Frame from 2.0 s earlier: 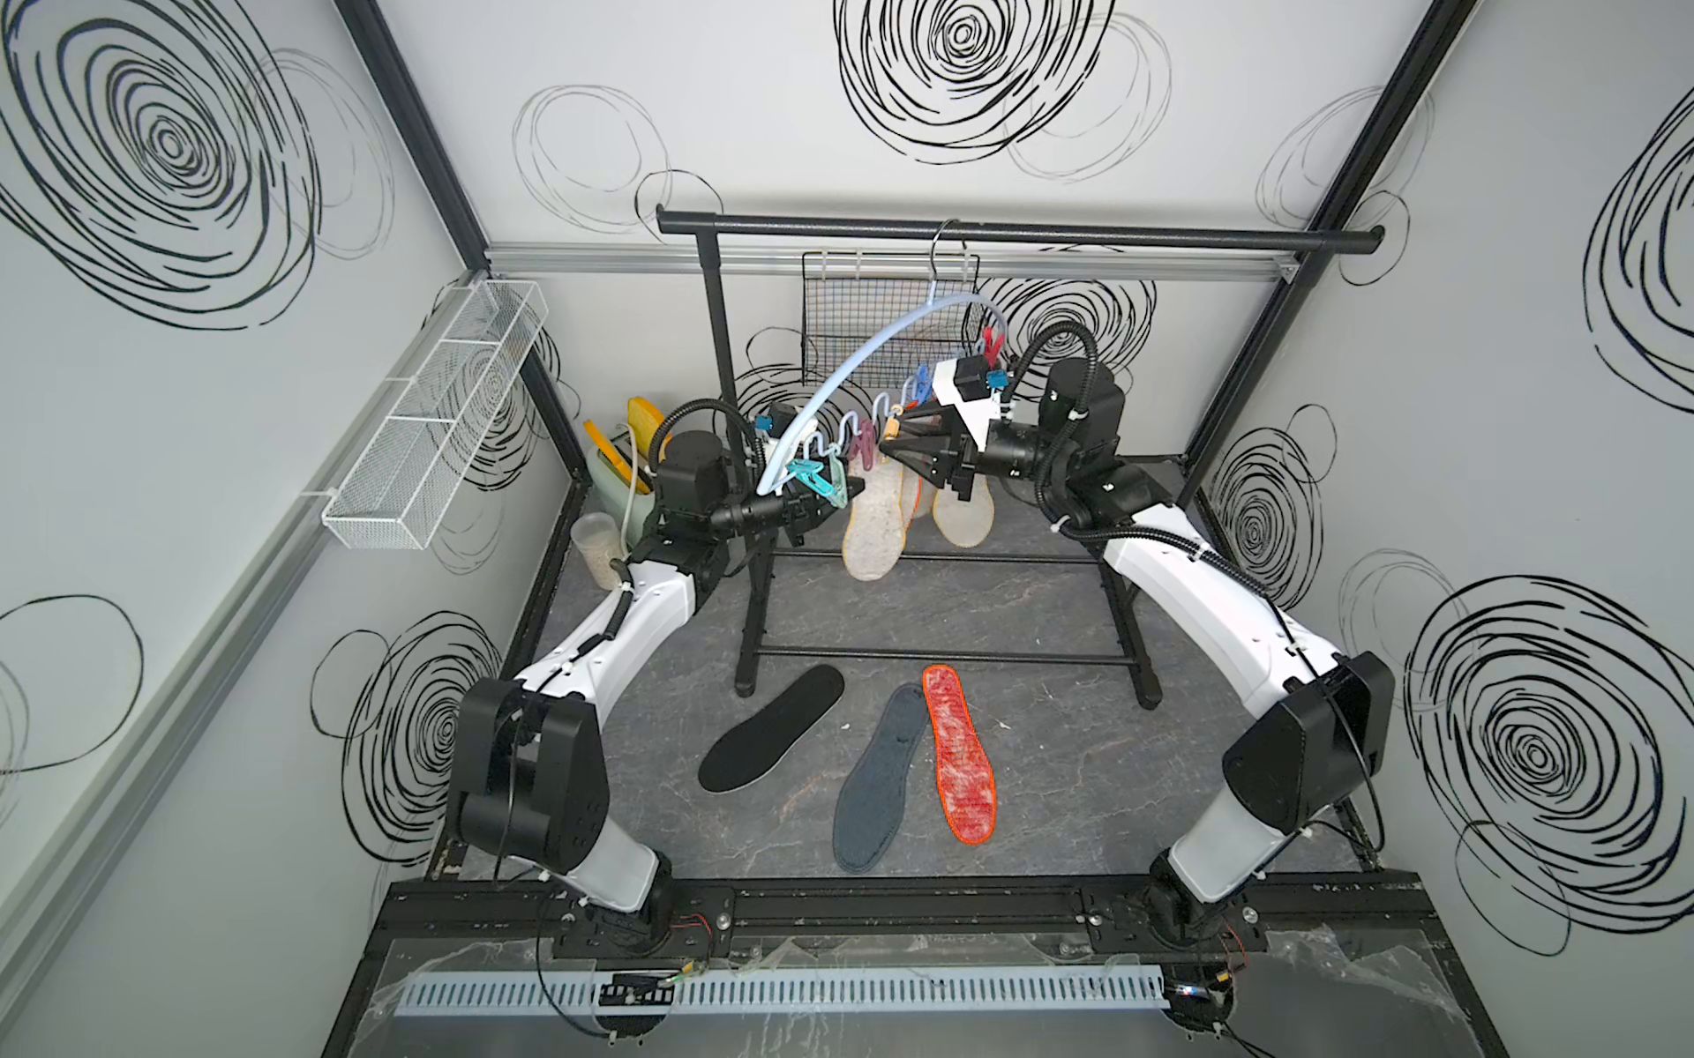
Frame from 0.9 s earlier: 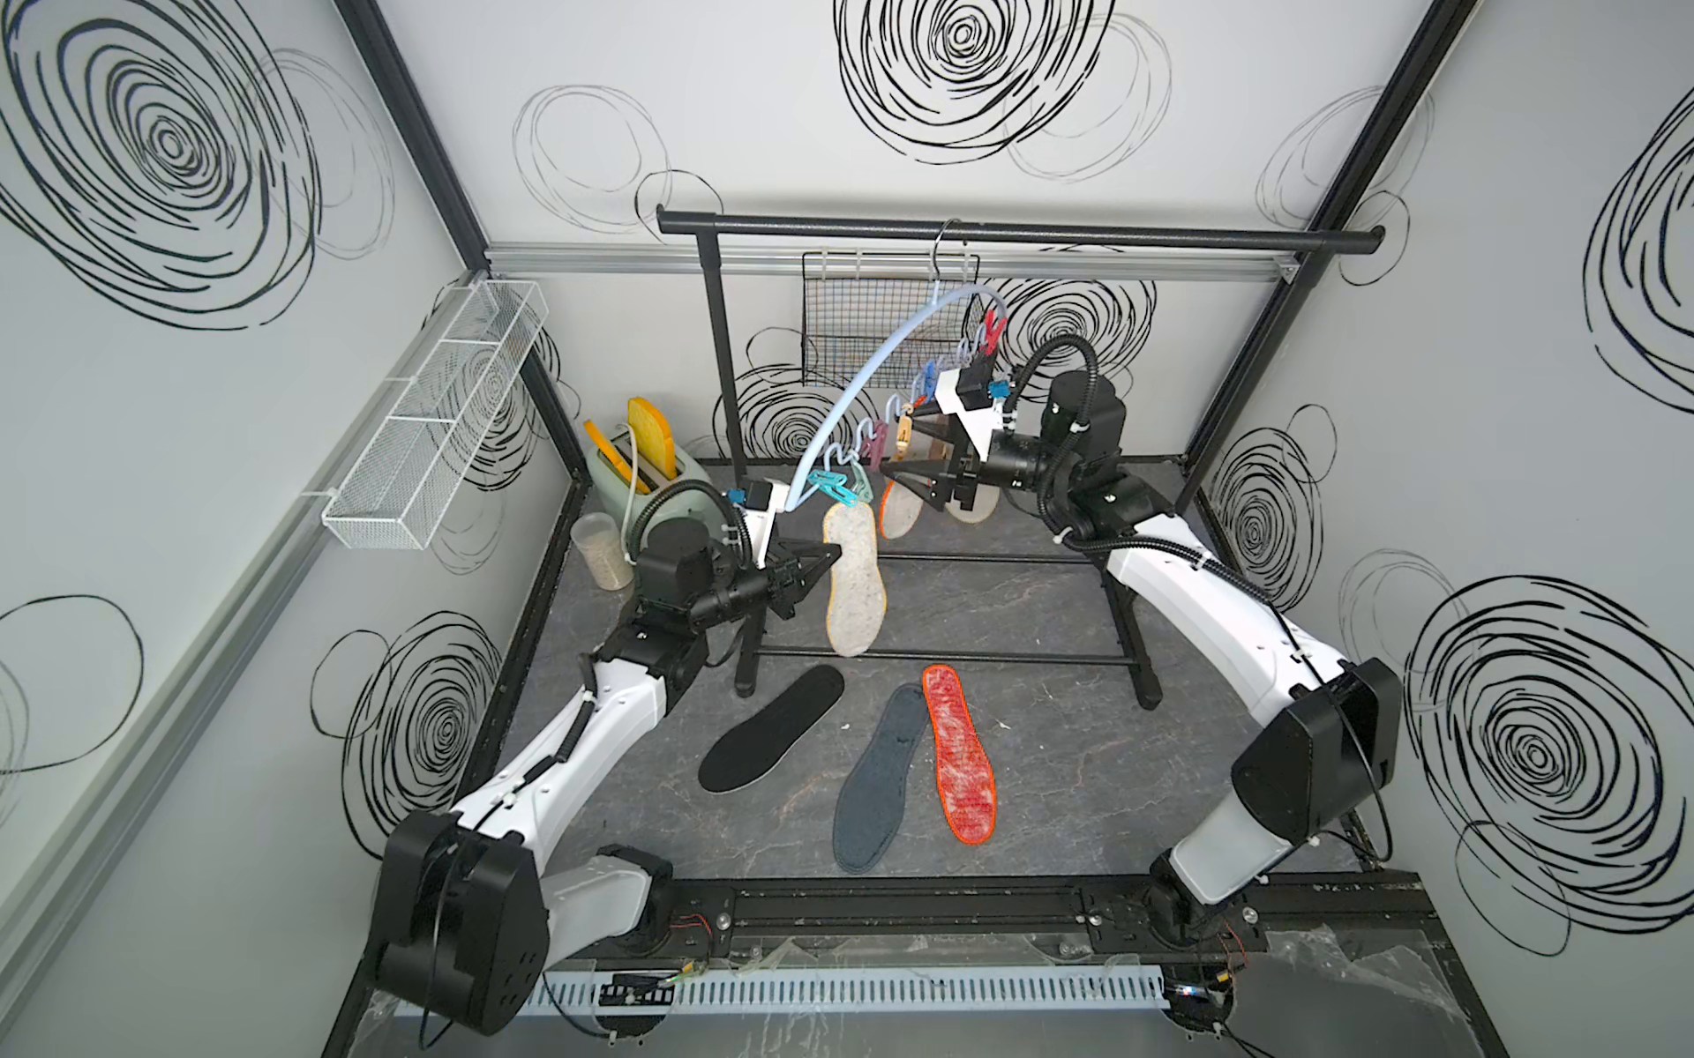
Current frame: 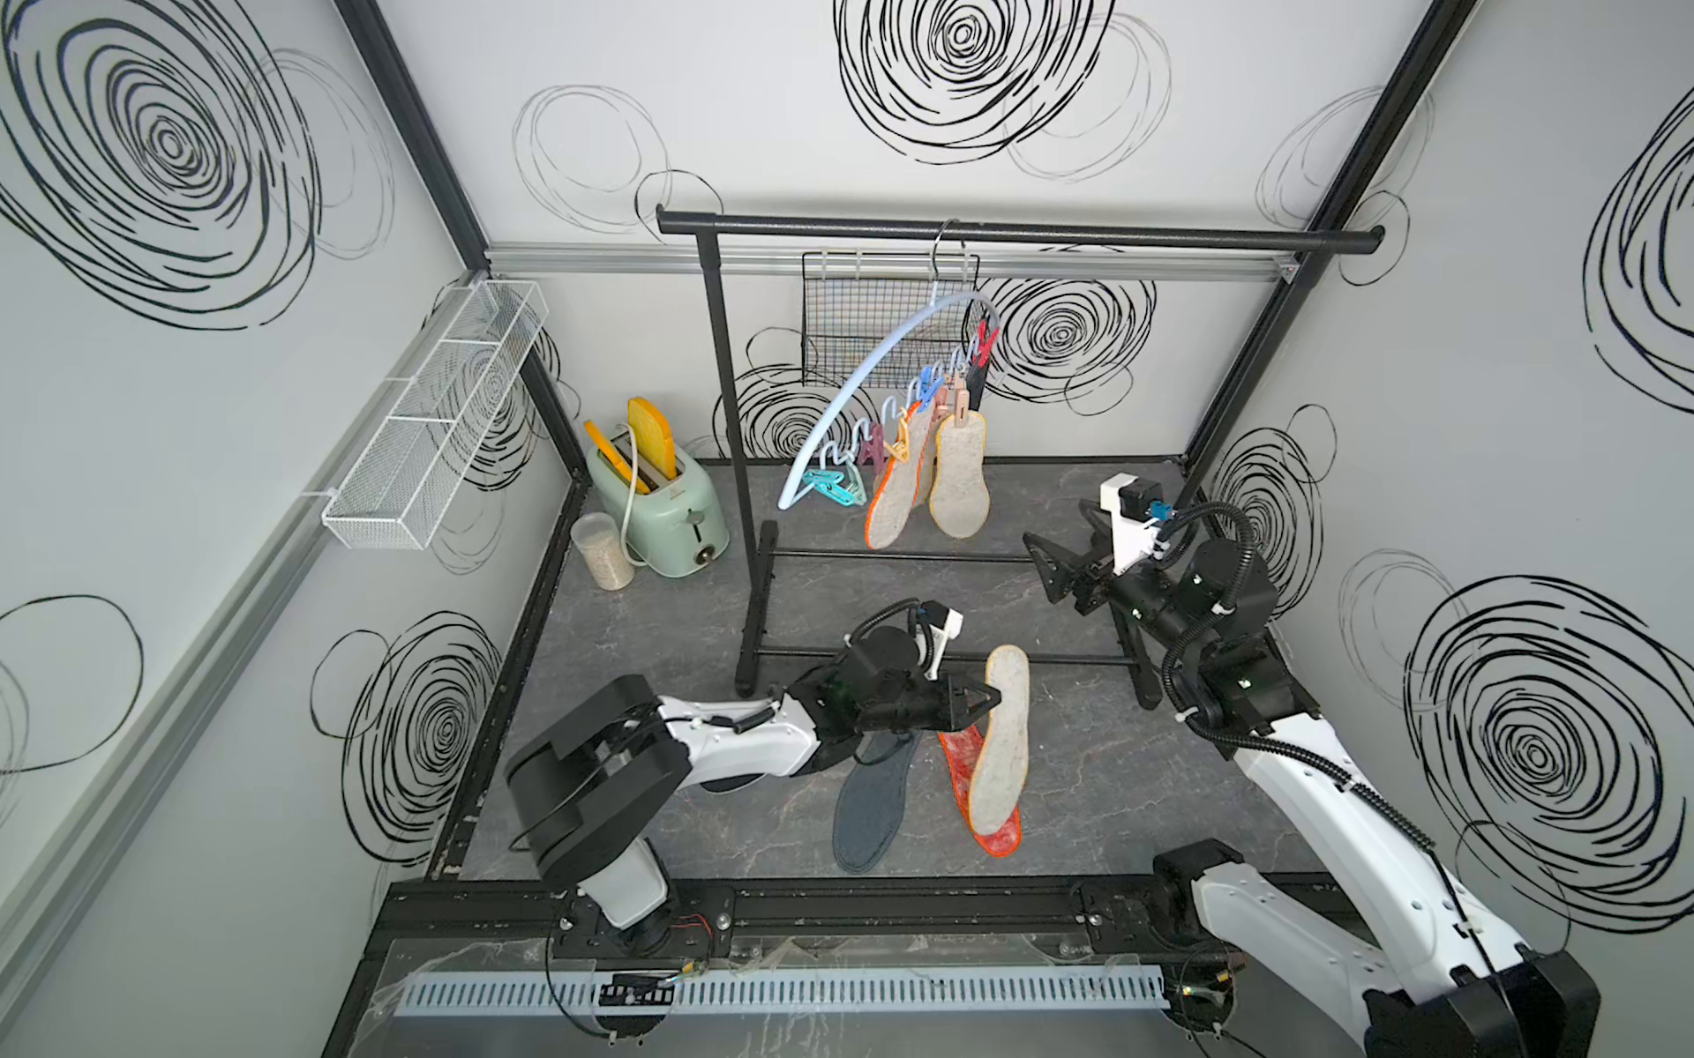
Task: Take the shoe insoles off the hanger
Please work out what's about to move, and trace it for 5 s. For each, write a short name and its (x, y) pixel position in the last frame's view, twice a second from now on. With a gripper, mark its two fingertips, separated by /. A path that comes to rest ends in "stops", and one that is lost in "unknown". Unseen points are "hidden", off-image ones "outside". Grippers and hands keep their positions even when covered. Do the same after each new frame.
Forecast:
beige insole: (1000, 741) (1043, 722) (1069, 704) (1080, 752) (1078, 763) stops
orange-edged white insole: (897, 476) (926, 481) (903, 481) (918, 479) (920, 479) (919, 479) (910, 472) (897, 452) (891, 432) (887, 414) (893, 407)
yellow-backed insole: (924, 458) (966, 468) (926, 460) (959, 467) (965, 468) (964, 468) (942, 464) (926, 457) (931, 472) (941, 493) (937, 492)
yellow-backed insole: (958, 473) (979, 471) (958, 479) (976, 472) (977, 471) (975, 471) (966, 475) (970, 468) (982, 482) (995, 504) (995, 501)
white insole with dark back: (971, 431) (985, 426) (971, 431) (982, 427) (984, 426) (982, 426) (976, 430) (976, 423) (989, 433) (1005, 449) (1002, 448)
robot's left gripper: (998, 697)/(1000, 697) (1033, 684)/(1035, 683) (1058, 666)/(1059, 666) (1048, 699)/(1071, 691) (1027, 711)/(1058, 711) (902, 646)/(930, 651) (880, 508)/(918, 525) (883, 461)/(909, 472) (896, 469)/(899, 471) (867, 430)/(871, 432) (860, 430)/(863, 432)
robot's right gripper: (1023, 536)/(1075, 506) (1030, 532)/(1086, 503) (1031, 533)/(1087, 505) (1032, 533)/(1088, 505) (1031, 535)/(1087, 507) (1028, 536)/(1082, 507) (1022, 538)/(1074, 508) (1020, 539)/(1072, 509) (1011, 521)/(1061, 492) (993, 479)/(1032, 425) (952, 462)/(969, 408)

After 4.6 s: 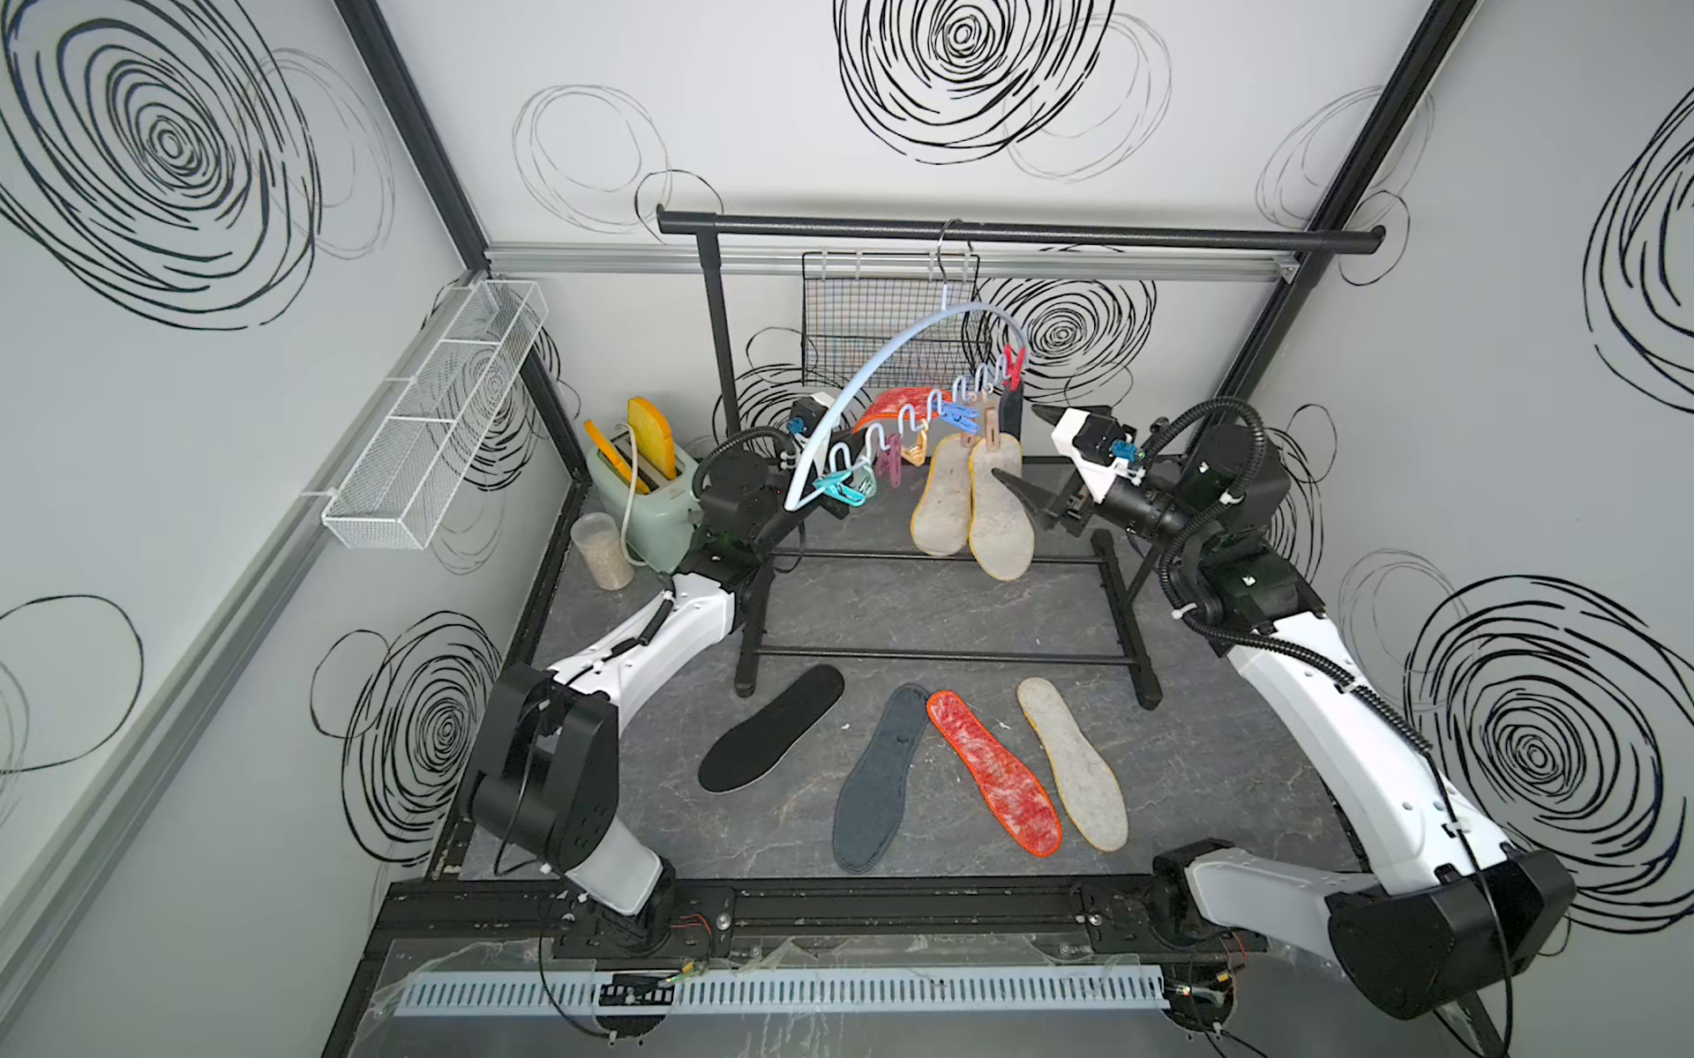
orange-edged white insole: (887, 410) (895, 407) (896, 405) (887, 405) (856, 425) (814, 472) (825, 548) (867, 638) (910, 728) (876, 734) (846, 725)
yellow-backed insole: (942, 497) (936, 491) (924, 480) (914, 477) (912, 477) (915, 462) (912, 455) (902, 458) (891, 462) stops
yellow-backed insole: (998, 508) (995, 500) (981, 492) (970, 492) (967, 490) (962, 471) (955, 459) (944, 457) (934, 455) stops
white insole with dark back: (1008, 452) (1000, 447) (991, 443) (984, 442) (977, 439) (968, 421) (955, 410) (941, 410) (927, 410) (909, 407) (892, 406)
light blue clip hanger: (911, 391) (916, 395) (915, 395) (907, 393) (907, 391) (914, 393) (926, 395) (938, 397) (950, 399) (959, 399) (967, 399)
robot's left gripper: (864, 430)/(867, 432) (861, 430)/(864, 432) (857, 431)/(860, 433) (850, 429)/(853, 431) (846, 431)/(849, 433) (802, 500)/(805, 501) (817, 584)/(820, 585) (882, 726)/(884, 726) (918, 762)/(921, 762) (857, 749)/(859, 748) (854, 732)/(857, 732)
robot's right gripper: (991, 472)/(1029, 411) (949, 450)/(963, 400) (952, 433)/(958, 397) (956, 414)/(958, 395) (955, 411)/(957, 400) (949, 437)/(958, 377) (998, 532)/(1051, 459) (1043, 595)/(1114, 532) stops

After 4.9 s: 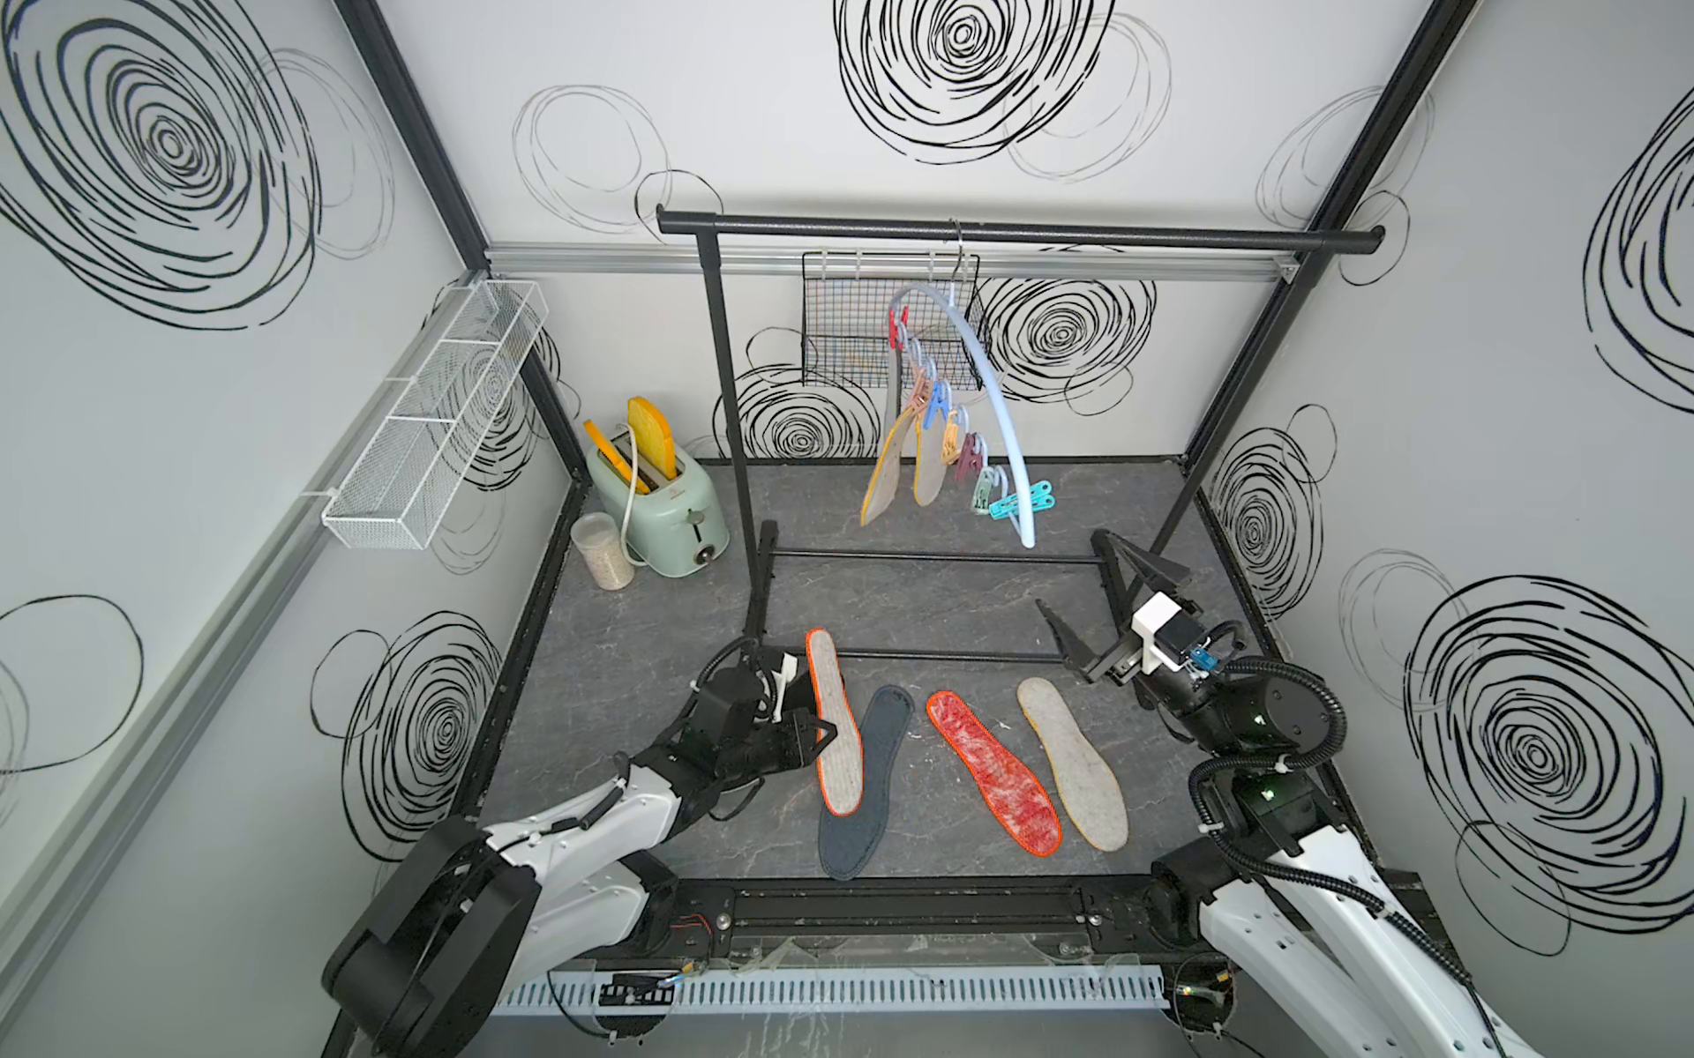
orange-edged white insole: (834, 722) (897, 738) (960, 753) (971, 763) (948, 770) stops
yellow-backed insole: (887, 466) (883, 471) (880, 477) (881, 483) (884, 489) (881, 488) (877, 488) (873, 487) (849, 483) (833, 483) (830, 486)
yellow-backed insole: (929, 450) (921, 453) (914, 456) (910, 460) (908, 463) (903, 462) (897, 461) (892, 460) (894, 472) (893, 481) (888, 487)
white insole with dark back: (895, 405) (881, 412) (868, 420) (861, 429) (858, 439) (852, 437) (847, 436) (842, 434) (852, 449) (856, 459) (853, 464)
red patterned insole: (998, 775) (1017, 780) (1035, 786) stops
light blue clip hanger: (966, 399) (971, 396) (975, 393) (983, 388) (993, 384) (988, 384) (984, 385) (979, 386) (994, 385) stops
robot's left gripper: (834, 734)/(836, 733) (925, 764)/(927, 764) (979, 771)/(982, 771) (950, 770)/(953, 770) (912, 753)/(945, 756) (872, 535)/(916, 533) (864, 476)/(900, 476) (870, 468)/(873, 468) (848, 460)/(852, 461) stops
robot's right gripper: (1034, 599)/(1102, 537) (1035, 600)/(1103, 538) (1032, 606)/(1099, 542) (1030, 607)/(1098, 542) (1053, 594)/(1132, 537) (1058, 582)/(1138, 533) (1052, 587)/(1129, 536) (1046, 588)/(1122, 536) (1017, 565)/(1074, 515) (1036, 584)/(1074, 559) (1007, 620)/(1048, 581)

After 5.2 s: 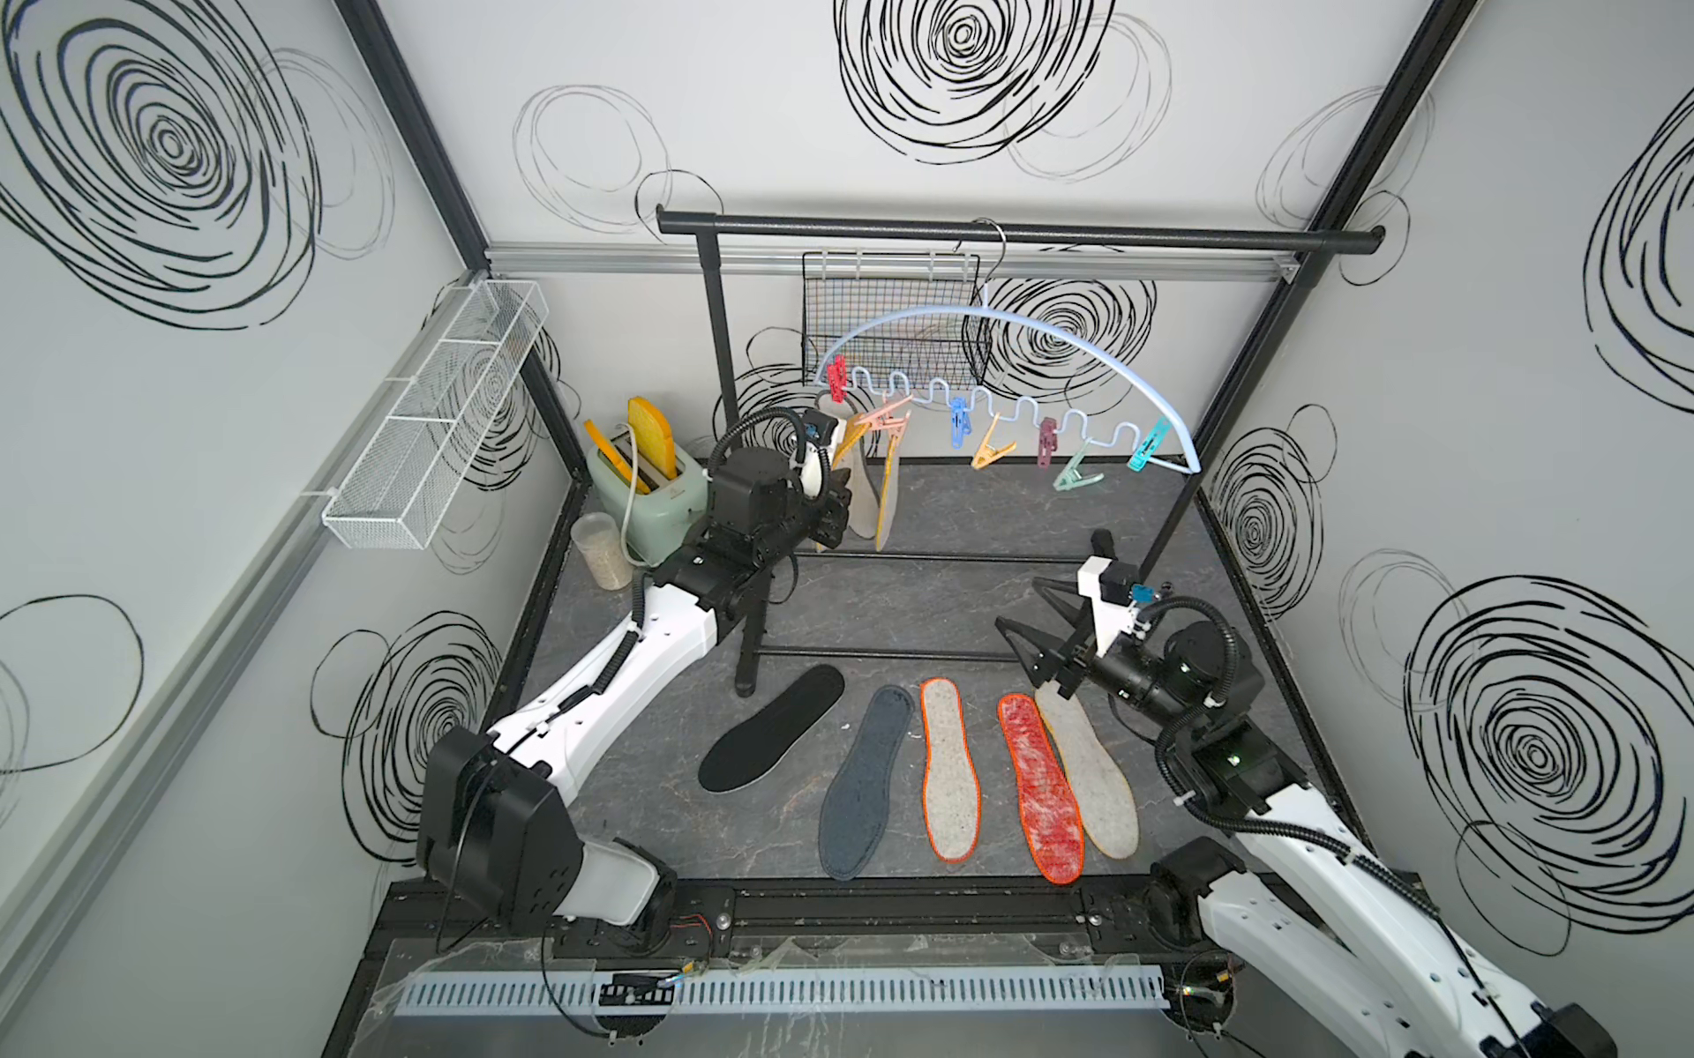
yellow-backed insole: (829, 487) (845, 494) (862, 501) (862, 492) (859, 488) (856, 489) (853, 489) (850, 489) (847, 489) (845, 489) (834, 494)
yellow-backed insole: (887, 489) (884, 487) (882, 485) (873, 477) (862, 473) (856, 473) (854, 473) (852, 473) (850, 473) stops
white insole with dark back: (852, 466) (845, 467) (838, 468) (822, 463) (814, 459) (810, 457) (806, 456) (802, 455) (800, 455) (797, 453) (786, 450)
light blue clip hanger: (1006, 384) (1007, 381) (1008, 379) (993, 357) (978, 351) (972, 355) (969, 356) (966, 357) (964, 359) stops
robot's right gripper: (994, 622)/(1028, 584) (940, 569)/(968, 570) (909, 450)/(937, 475) (895, 403)/(922, 433) (914, 445)/(943, 472) (949, 518)/(983, 526) (993, 552)/(1042, 515) (1093, 500)/(1156, 465) (973, 489)/(1003, 481) (864, 423)/(899, 443) (846, 386)/(885, 412)

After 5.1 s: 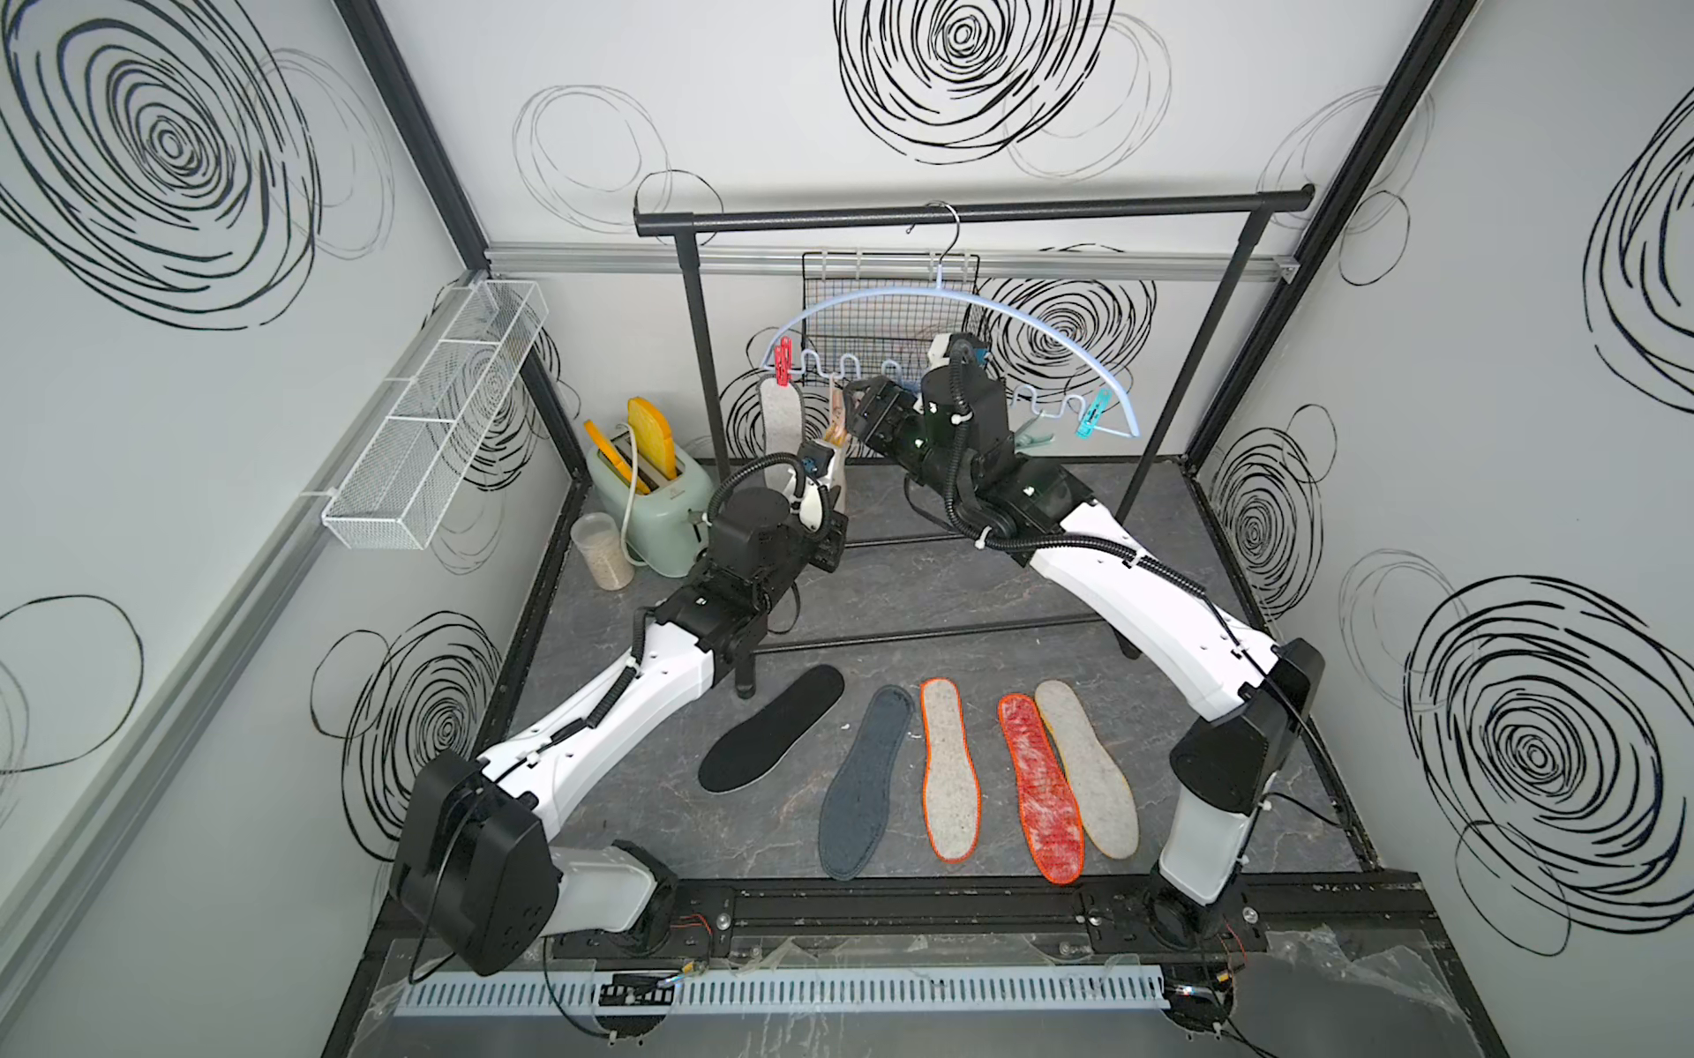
yellow-backed insole: (831, 495) (829, 495) (831, 495) (810, 519) hidden hidden (659, 698) (662, 706) hidden (664, 696) (664, 696)
yellow-backed insole: (836, 471) (847, 476) (836, 471) (849, 472) (861, 471) (879, 484) (889, 496) (887, 488) (895, 492) (887, 534) (881, 518)
white insole with dark back: (783, 450) (781, 444) (786, 450) (806, 447) (821, 446) (839, 458) (849, 469) (849, 464) (855, 468) (842, 513) (839, 479)
black insole: (770, 730) (770, 730) (770, 730) (770, 730) (770, 730) (776, 738) (783, 751) (784, 753) (786, 759) (794, 793) (802, 817)
light blue clip hanger: (950, 360) (942, 360) (948, 360) (967, 358) (989, 363) (1010, 377) (1019, 386) (1022, 388) (1030, 391) (1024, 410) (1046, 384)
black garment rack: (948, 434) (948, 434) (948, 434) (948, 434) (953, 439) (967, 452) (979, 463) (980, 465) (982, 471) (979, 495) (979, 500)
robot's left gripper: (834, 488)/(837, 490) (834, 488)/(837, 489) (833, 488)/(837, 489) (833, 512)/(836, 513) (733, 567)/(737, 568) (675, 628)/(679, 628) (646, 651)/(673, 653) (654, 630)/(687, 629) (787, 580)/(821, 591) (831, 529)/(865, 542) (852, 514)/(884, 528)
robot's right gripper: (848, 388)/(886, 414) (842, 388)/(874, 411) (849, 391)/(866, 403) (865, 387)/(878, 396) (872, 380)/(903, 404) (900, 407)/(929, 430) (900, 406)/(932, 430) (904, 424)/(940, 442) (908, 430)/(948, 439) (910, 463)/(963, 435) (899, 497)/(948, 450)

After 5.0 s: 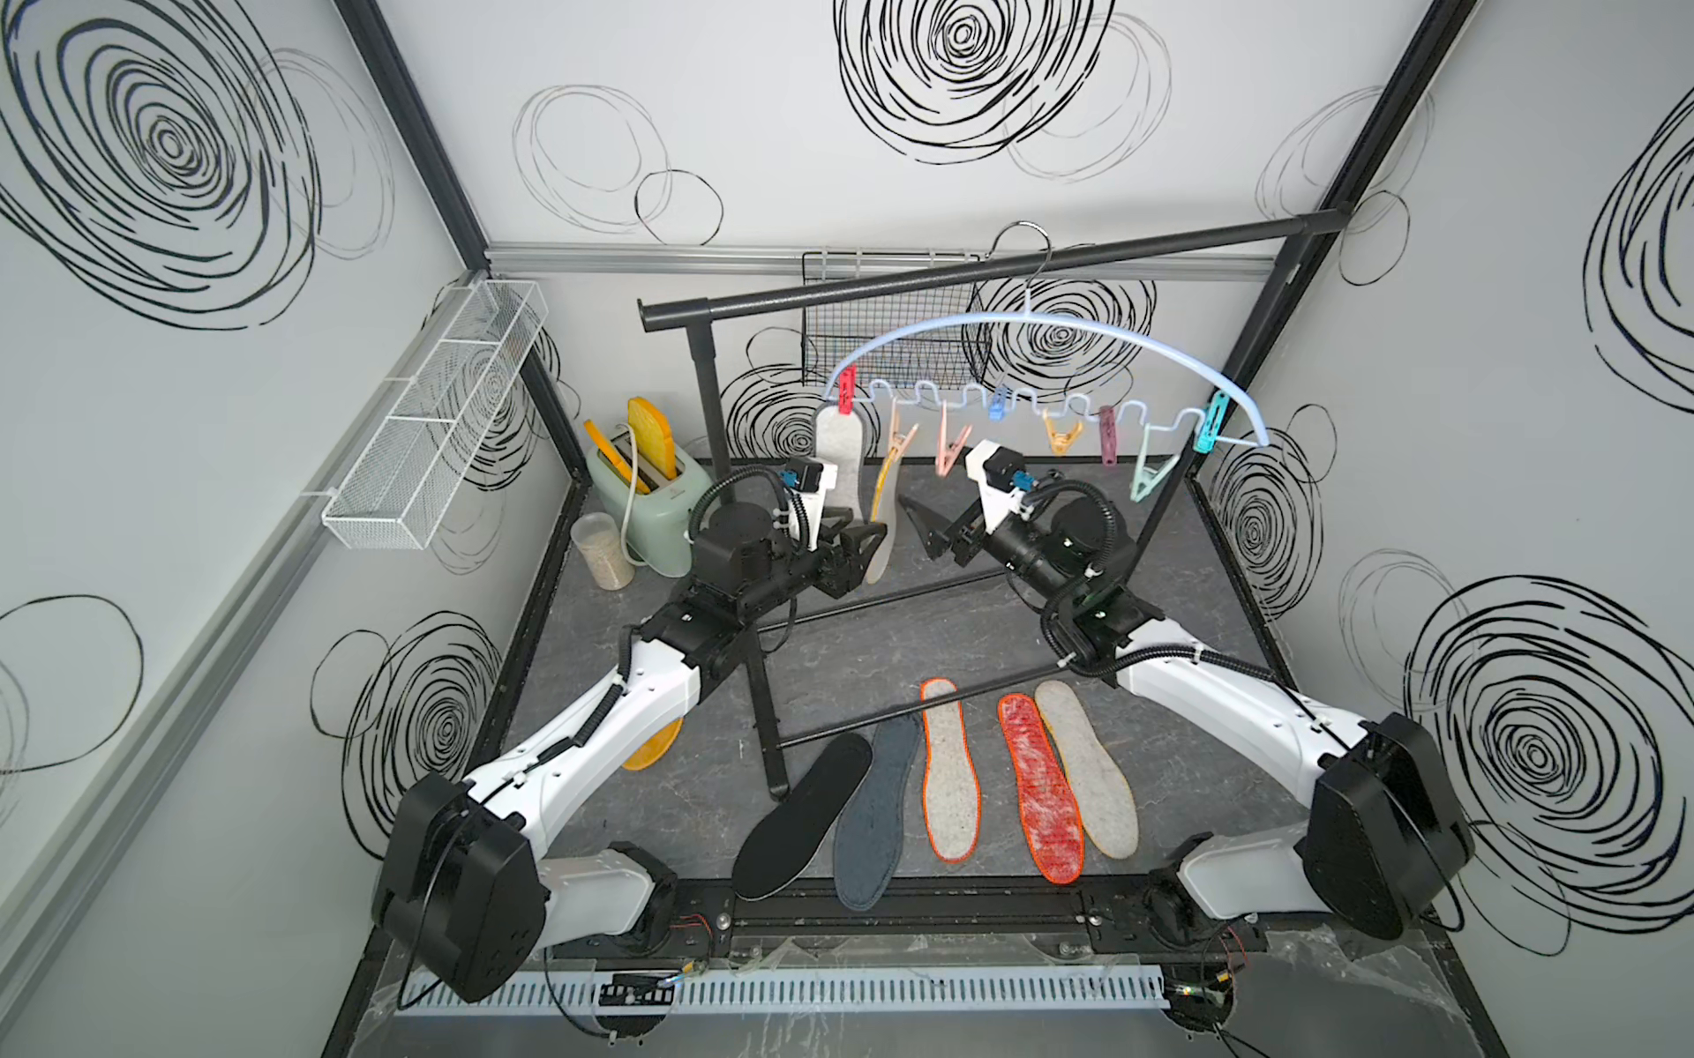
yellow-backed insole: (881, 518) (934, 479) (937, 500) (946, 484) (948, 490) (954, 463) (975, 472) (990, 481) (998, 468) (994, 489) (1003, 489)
white insole with dark back: (839, 479) (892, 460) (904, 469) (923, 442) (942, 442) (959, 421) (982, 423) (1004, 428) stops
light blue clip hanger: (1046, 384) (1077, 399) (1076, 418) (1066, 419) (1044, 422) (1002, 413) (973, 406) (958, 403) stops
black garment rack: (979, 500) (979, 500) (979, 500) (977, 497) (967, 484) (955, 471) stops
robot's left gripper: (852, 514)/(884, 529) (847, 495)/(879, 509) (877, 509)/(909, 525) (915, 491)/(947, 510) (906, 465)/(932, 484) (904, 439)/(922, 462) (922, 432)/(944, 461) (942, 445)/(955, 474) (970, 420)/(983, 451) (995, 467)/(1001, 494) (1004, 478)/(1005, 481)
robot's right gripper: (899, 497)/(948, 449) (908, 544)/(940, 492) (926, 576)/(961, 527) (947, 600)/(983, 551) (963, 632)/(1000, 586) (965, 627)/(1002, 582) (1004, 546)/(1043, 510) (1008, 531)/(1044, 495) stops

